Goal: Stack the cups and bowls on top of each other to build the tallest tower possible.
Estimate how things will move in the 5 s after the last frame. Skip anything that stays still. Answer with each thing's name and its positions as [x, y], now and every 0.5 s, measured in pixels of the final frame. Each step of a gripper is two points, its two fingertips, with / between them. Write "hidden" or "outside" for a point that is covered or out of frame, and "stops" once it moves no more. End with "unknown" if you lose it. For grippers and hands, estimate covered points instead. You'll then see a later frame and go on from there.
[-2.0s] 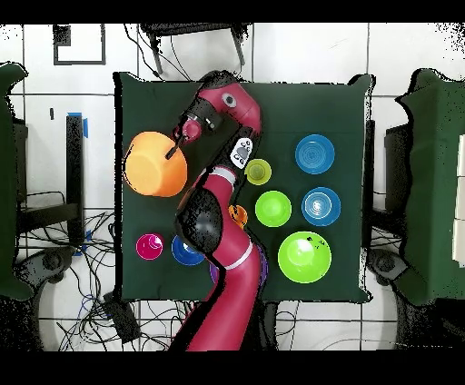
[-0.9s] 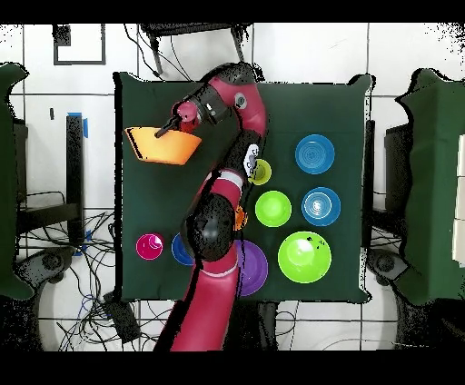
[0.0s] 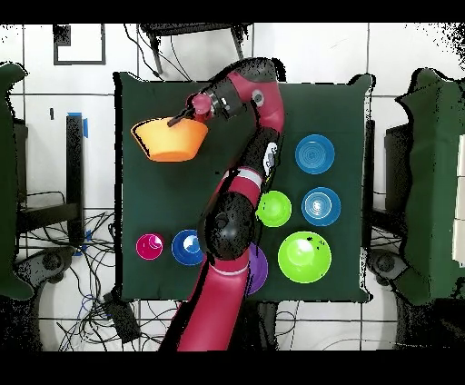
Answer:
large orange bowl: [169, 138] [169, 127] [172, 120] [183, 115] stops
gripper: [169, 124]/[171, 127] [166, 104]/[170, 106] [169, 87]/[176, 88] [176, 71]/[186, 72] [179, 64]/[192, 62] [174, 65]/[188, 60] [159, 62]/[174, 58] [159, 62]/[175, 60] [175, 77]/[190, 74] [169, 87]/[183, 83] [154, 99]/[168, 95]

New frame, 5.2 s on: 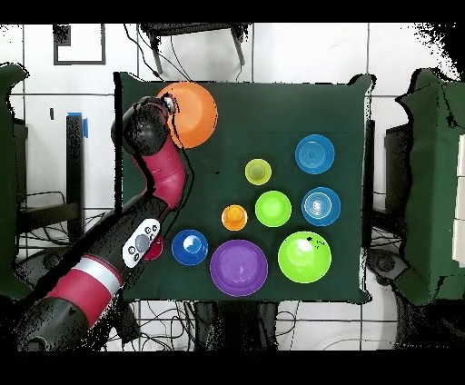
large orange bowl: [185, 115] [185, 115] [184, 115] [182, 117] [181, 117] [179, 119] [178, 124] [178, 125] [186, 124] [197, 124] [204, 125]
gripper: [152, 100]/[166, 96] [150, 104]/[163, 100] [144, 110]/[157, 106] [142, 113]/[155, 109] [140, 112]/[154, 109] [138, 115]/[152, 112] [136, 119]/[150, 118] [137, 120]/[151, 120] [151, 118]/[163, 117] [169, 114]/[181, 113] [177, 115]/[188, 114]

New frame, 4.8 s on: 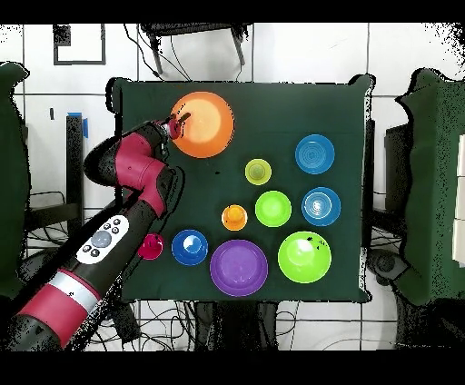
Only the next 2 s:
large orange bowl: [202, 125] [208, 126] [212, 126] [216, 125] [215, 124]
gripper: [175, 115]/[186, 114] [180, 117]/[190, 115] [187, 116]/[198, 114] [191, 113]/[204, 112] [188, 111]/[202, 111]

